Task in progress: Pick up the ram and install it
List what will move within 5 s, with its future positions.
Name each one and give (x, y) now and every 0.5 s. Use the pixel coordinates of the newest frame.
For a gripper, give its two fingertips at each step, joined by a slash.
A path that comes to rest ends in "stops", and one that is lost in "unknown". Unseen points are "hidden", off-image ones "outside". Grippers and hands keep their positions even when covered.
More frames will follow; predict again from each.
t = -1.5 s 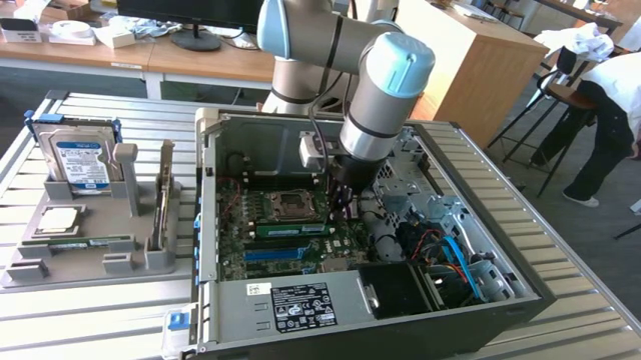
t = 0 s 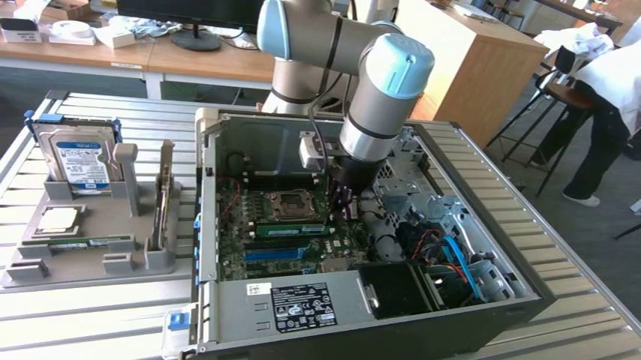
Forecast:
gripper: (329, 225)/(329, 225) (329, 226)/(329, 226) (329, 226)/(329, 226) (329, 226)/(329, 226) (329, 226)/(329, 226) (329, 226)/(329, 226) (329, 225)/(329, 225) (330, 221)/(330, 221) (332, 218)/(332, 218) (331, 217)/(331, 217) (313, 218)/(313, 218)

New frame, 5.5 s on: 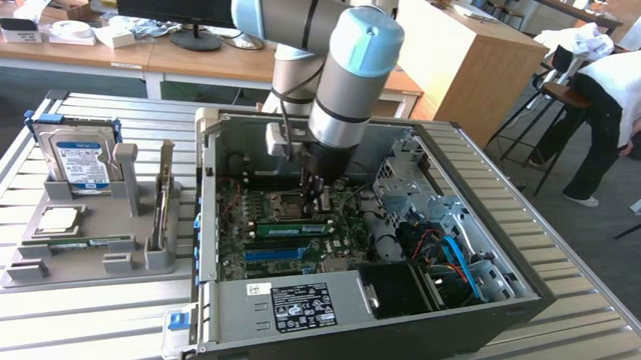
gripper: (304, 218)/(304, 218) (296, 218)/(296, 218) (289, 219)/(289, 219) (283, 219)/(283, 219) stops

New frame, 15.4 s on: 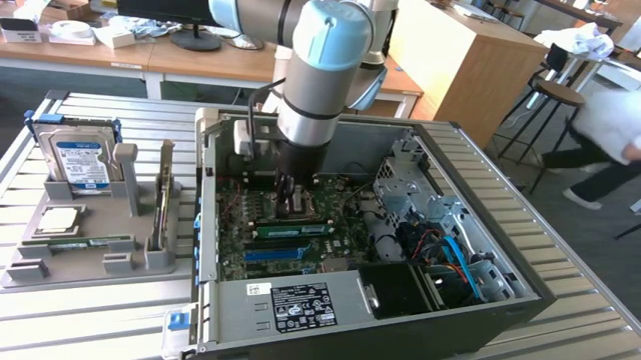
gripper: (279, 218)/(279, 218) (281, 213)/(281, 214) (282, 208)/(282, 208) (283, 201)/(283, 201) (285, 194)/(285, 194) (286, 187)/(286, 187) (288, 180)/(288, 181) (289, 176)/(289, 176) (289, 172)/(289, 172) stops

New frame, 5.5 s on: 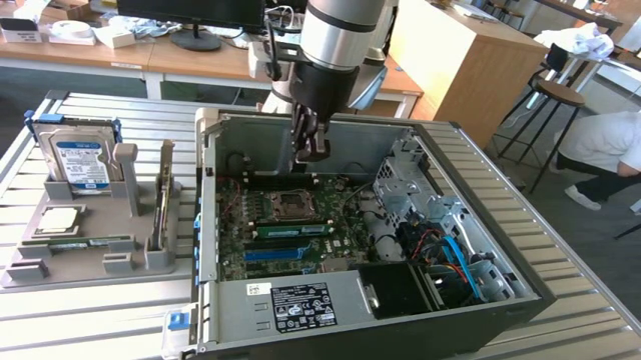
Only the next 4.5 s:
gripper: (296, 171)/(296, 171) (301, 171)/(301, 171) (307, 171)/(307, 171) (311, 171)/(312, 171) (316, 171)/(316, 171) stops

